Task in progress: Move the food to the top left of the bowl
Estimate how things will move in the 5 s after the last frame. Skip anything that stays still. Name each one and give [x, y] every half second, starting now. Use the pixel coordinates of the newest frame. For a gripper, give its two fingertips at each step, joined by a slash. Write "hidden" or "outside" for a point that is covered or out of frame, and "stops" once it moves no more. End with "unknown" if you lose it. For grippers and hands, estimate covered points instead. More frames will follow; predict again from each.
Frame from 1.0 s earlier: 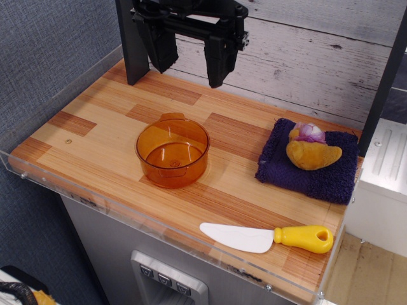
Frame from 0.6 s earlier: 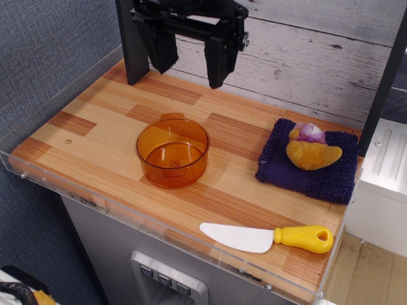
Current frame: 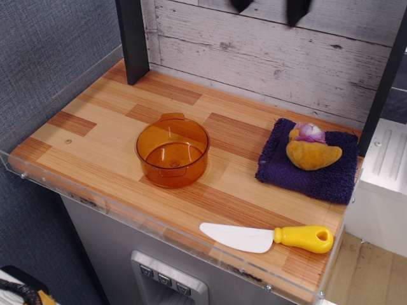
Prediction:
yellow and purple plush food toy: [312, 148] [312, 148] [312, 148] [312, 148] [312, 148] [309, 149] [315, 138] [329, 96] [318, 5] [222, 9] [196, 28]
black robot gripper: [240, 11]/[293, 25] [308, 58]/[359, 78] [291, 123]/[336, 147] [278, 138]/[323, 163] [266, 144]/[307, 168] [271, 155]/[294, 167] [282, 148]/[294, 154] [296, 105]/[307, 111] [281, 16]/[293, 18] [185, 20]/[197, 23] [162, 41]/[173, 44]

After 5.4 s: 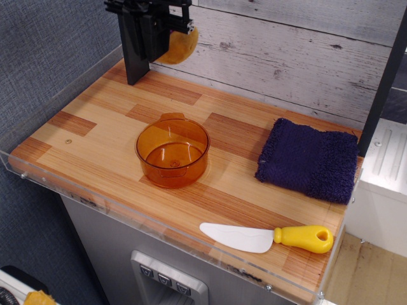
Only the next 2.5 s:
yellow and purple plush food toy: [174, 43] [170, 61] [173, 79] [176, 88] [179, 98] [180, 102]
black robot gripper: [143, 58]/[153, 61] [141, 76]/[151, 78] [148, 90]/[158, 93] [148, 97]/[167, 101] [149, 103]/[176, 109] [151, 95]/[183, 102]

